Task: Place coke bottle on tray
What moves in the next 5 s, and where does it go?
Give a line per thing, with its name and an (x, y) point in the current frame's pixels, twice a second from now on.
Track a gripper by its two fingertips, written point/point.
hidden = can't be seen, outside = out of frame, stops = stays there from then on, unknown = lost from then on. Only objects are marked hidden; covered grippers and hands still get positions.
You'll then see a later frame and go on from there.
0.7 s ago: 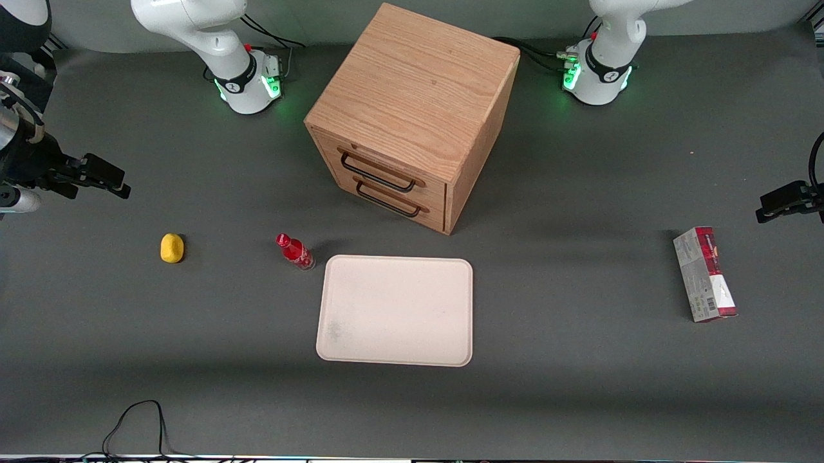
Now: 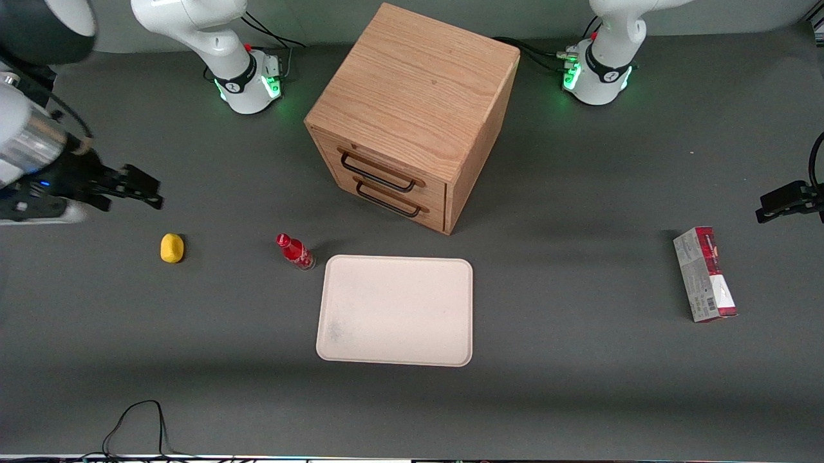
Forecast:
red coke bottle: (295, 251) (295, 251) (295, 251) (295, 251) (295, 252) (282, 257) (239, 256) (255, 293) (306, 330) (328, 340) (332, 342)
gripper: (112, 207)/(160, 205) (231, 245)/(272, 242) (265, 243)/(302, 239) (270, 248)/(304, 244) (282, 249)/(295, 248) (269, 255)/(284, 253) (206, 239)/(224, 239) (221, 284)/(240, 282) (295, 336)/(312, 334) (318, 337)/(334, 334) (310, 346)/(337, 342)

